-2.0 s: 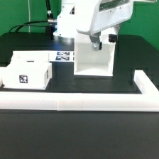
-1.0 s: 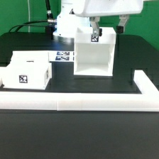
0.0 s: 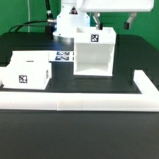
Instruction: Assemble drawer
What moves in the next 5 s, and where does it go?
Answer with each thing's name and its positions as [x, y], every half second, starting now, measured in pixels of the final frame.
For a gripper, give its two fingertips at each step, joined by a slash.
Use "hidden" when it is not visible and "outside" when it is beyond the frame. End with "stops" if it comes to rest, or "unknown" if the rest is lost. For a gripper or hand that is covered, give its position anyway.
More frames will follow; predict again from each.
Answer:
white drawer housing: [95, 51] [95, 51] [95, 51] [94, 51] [93, 51] [94, 57] [97, 65] [99, 69] [100, 67] [102, 65] [104, 64]
gripper: [102, 29]/[125, 28] [100, 31]/[123, 29] [101, 36]/[123, 35] [108, 36]/[117, 36] [112, 36]/[113, 36] [112, 38]/[114, 38] [117, 46]/[118, 46] [119, 50]/[121, 50] [122, 50]/[124, 50] [125, 51]/[127, 50] [122, 49]/[123, 49]

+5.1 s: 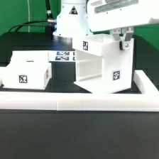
white drawer housing: [104, 64] [114, 63] [122, 66] [128, 71] stops
gripper: [122, 49]/[124, 49] [125, 48]/[126, 48] [131, 54]/[131, 54] [141, 59]/[141, 60] [142, 60]/[143, 60] [140, 57]/[148, 59] [134, 49]/[148, 53] [122, 48]/[143, 50] [109, 37]/[139, 34] [85, 43]/[116, 38] [59, 48]/[89, 43]

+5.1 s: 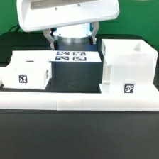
white drawer with knob: [27, 76] [27, 76] [27, 76] [27, 76] [27, 76] [27, 76] [28, 76] [27, 76] [34, 73] [42, 71] [51, 73]
gripper: [59, 48]/[89, 44] [50, 55]/[77, 53] [38, 59]/[65, 57] [35, 67]/[61, 65] [36, 76]/[60, 75] [40, 76]/[57, 76] [48, 76]/[49, 76] [48, 76]/[49, 76] [56, 69]/[57, 69] [57, 71]/[58, 70] [59, 72]/[60, 72]

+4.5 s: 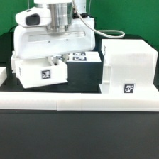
white drawer with knob: [42, 71] [51, 73] [60, 76] [69, 78] [73, 81] [81, 83] [86, 84] [89, 85] [91, 86] stops
gripper: [57, 71]/[58, 70] [59, 72]/[60, 72] [60, 73]/[61, 73] [61, 73]/[61, 73] [66, 76]/[66, 75] [74, 78]/[74, 77] [75, 79]/[75, 79] [80, 81]/[80, 80] [80, 81]/[80, 80] [81, 82]/[81, 81] [81, 82]/[81, 81]

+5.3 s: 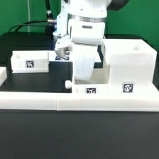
white drawer with knob: [90, 86] [90, 86] [94, 86] stops
gripper: [80, 81]/[80, 81] [80, 82]/[80, 81] [82, 82]/[82, 81] [84, 82]/[84, 82] [84, 83]/[83, 81] [85, 79]/[84, 69] [76, 67]/[76, 56] [66, 67]/[66, 56] [55, 75]/[56, 63] [45, 77]/[47, 64] [52, 86]/[51, 72]

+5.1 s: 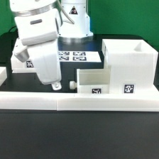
white drawer with knob: [95, 87] [95, 87] [99, 86] [103, 86] [106, 86] [106, 86] [107, 85] [109, 86] [111, 86] [121, 85] [120, 86]
gripper: [56, 86]/[55, 72] [58, 86]/[56, 72] [79, 86]/[73, 72] [83, 88]/[77, 73] [84, 90]/[76, 75] [83, 90]/[76, 75] [87, 89]/[84, 72] [87, 84]/[85, 68] [89, 84]/[87, 68] [100, 84]/[98, 67] [90, 86]/[87, 69]

